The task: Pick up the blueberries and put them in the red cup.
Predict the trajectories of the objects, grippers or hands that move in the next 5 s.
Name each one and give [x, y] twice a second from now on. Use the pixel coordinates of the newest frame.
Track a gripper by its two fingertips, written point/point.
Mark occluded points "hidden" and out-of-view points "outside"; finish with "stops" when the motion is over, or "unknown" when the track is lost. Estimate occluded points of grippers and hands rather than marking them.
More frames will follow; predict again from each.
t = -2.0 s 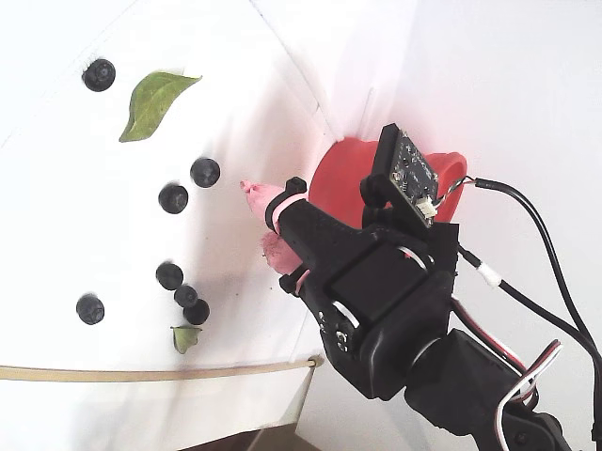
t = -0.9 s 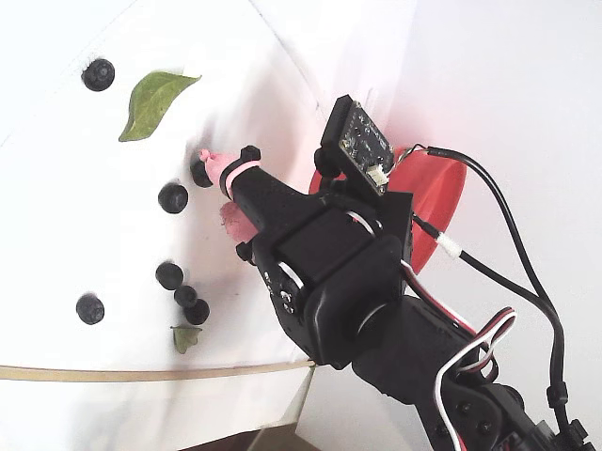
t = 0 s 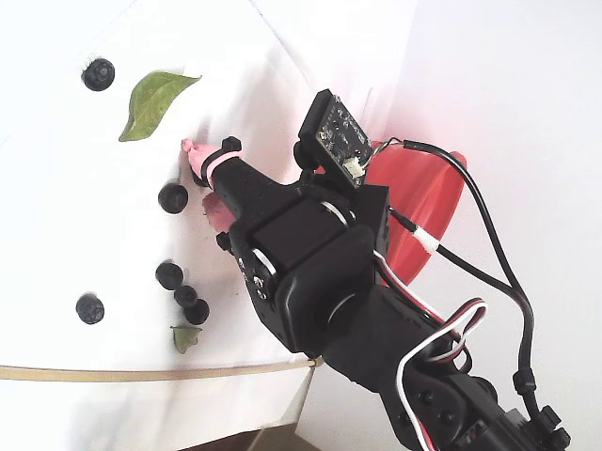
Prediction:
blueberry: [205, 173] [206, 177] [206, 177] [229, 179] [252, 181] [289, 185] [334, 191] [374, 203] [394, 226] [426, 233] [469, 236]
black gripper with pink fingertips: [187, 146]/[206, 199] [189, 149]/[206, 196] [189, 149]/[206, 195] [211, 152]/[230, 197] [233, 155]/[253, 198] [269, 161]/[290, 202] [315, 169]/[335, 207] [357, 181]/[374, 219] [379, 204]/[395, 241] [412, 211]/[426, 248] [457, 214]/[467, 250]

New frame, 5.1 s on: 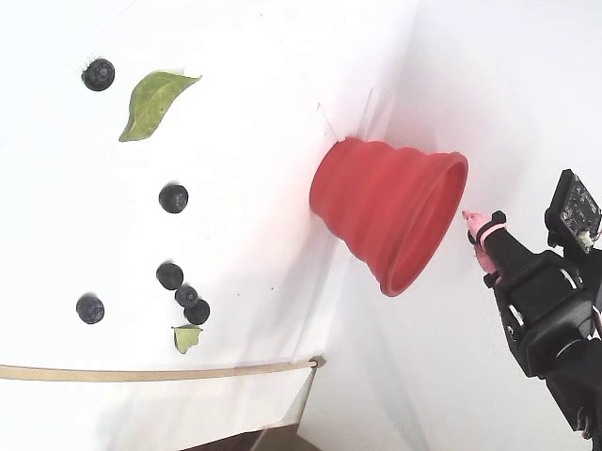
blueberry: [478, 237] [477, 255] hidden hidden hidden hidden hidden hidden hidden hidden hidden
black gripper with pink fingertips: [467, 215]/[476, 251] [467, 234]/[476, 269] [464, 226]/[473, 264] [450, 227]/[458, 267] [436, 228]/[443, 269] [408, 229]/[416, 272] [359, 231]/[373, 274] [310, 232]/[330, 277] [265, 235]/[289, 282] [223, 238]/[253, 288] [188, 232]/[221, 282]

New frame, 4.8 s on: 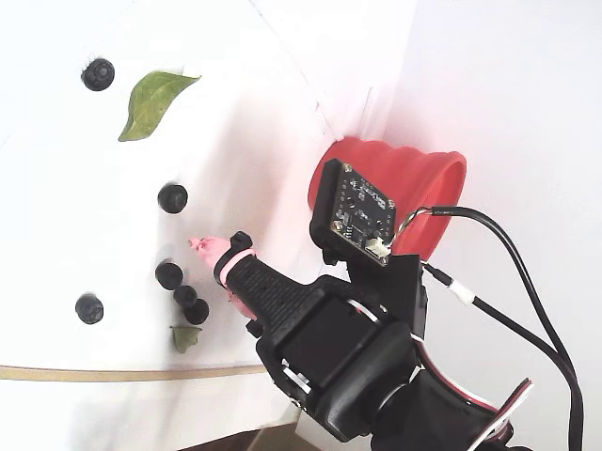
blueberry: [173, 198] [173, 198] [173, 198] hidden hidden hidden [173, 196] [174, 213] [186, 233] [220, 231] [254, 237]
black gripper with pink fingertips: [195, 243]/[229, 292] [177, 216]/[211, 266] [165, 199]/[199, 250] [150, 186]/[187, 239] [147, 178]/[181, 229] [150, 172]/[180, 220] [153, 170]/[179, 214] [155, 187]/[180, 229] [167, 210]/[192, 250] [201, 207]/[225, 246] [235, 213]/[260, 252]

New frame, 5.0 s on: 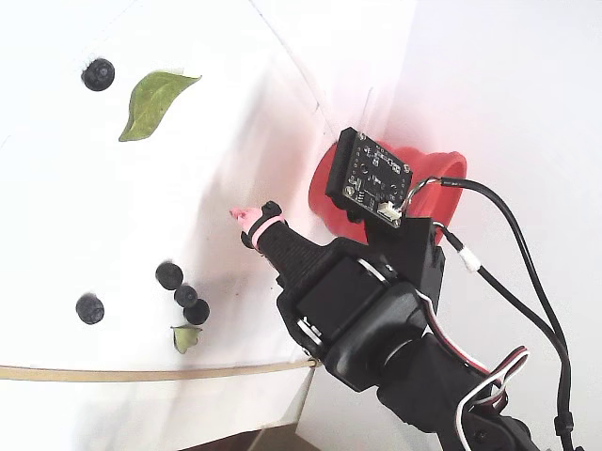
blueberry: [254, 237] [309, 233] [337, 239] [379, 241] [414, 246] [437, 254] [456, 260] hidden hidden hidden hidden
black gripper with pink fingertips: [235, 213]/[260, 252] [293, 209]/[316, 248] [323, 216]/[345, 255] [366, 219]/[386, 256] [402, 224]/[420, 260] [427, 233]/[443, 268] [445, 238]/[459, 273] [451, 229]/[464, 264] [458, 226]/[467, 265] [442, 245]/[447, 285] [406, 262]/[411, 304]

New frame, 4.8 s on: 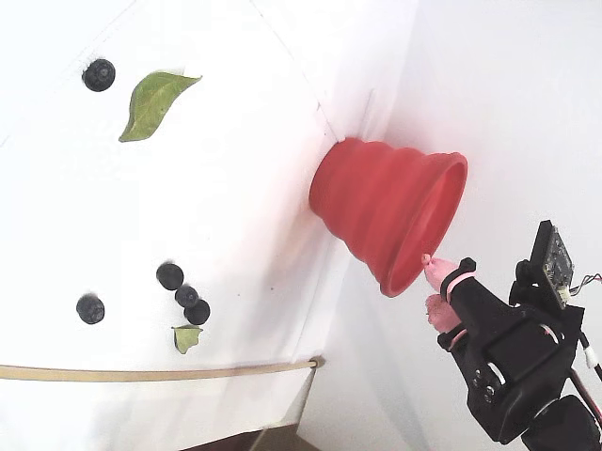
black gripper with pink fingertips: [426, 259]/[430, 301] [376, 266]/[382, 309] [326, 272]/[334, 318] [277, 276]/[289, 322] [235, 272]/[252, 317] [202, 270]/[224, 316] [179, 270]/[203, 318] [167, 263]/[191, 311] [159, 254]/[184, 302] [154, 250]/[179, 298] [151, 249]/[176, 296]

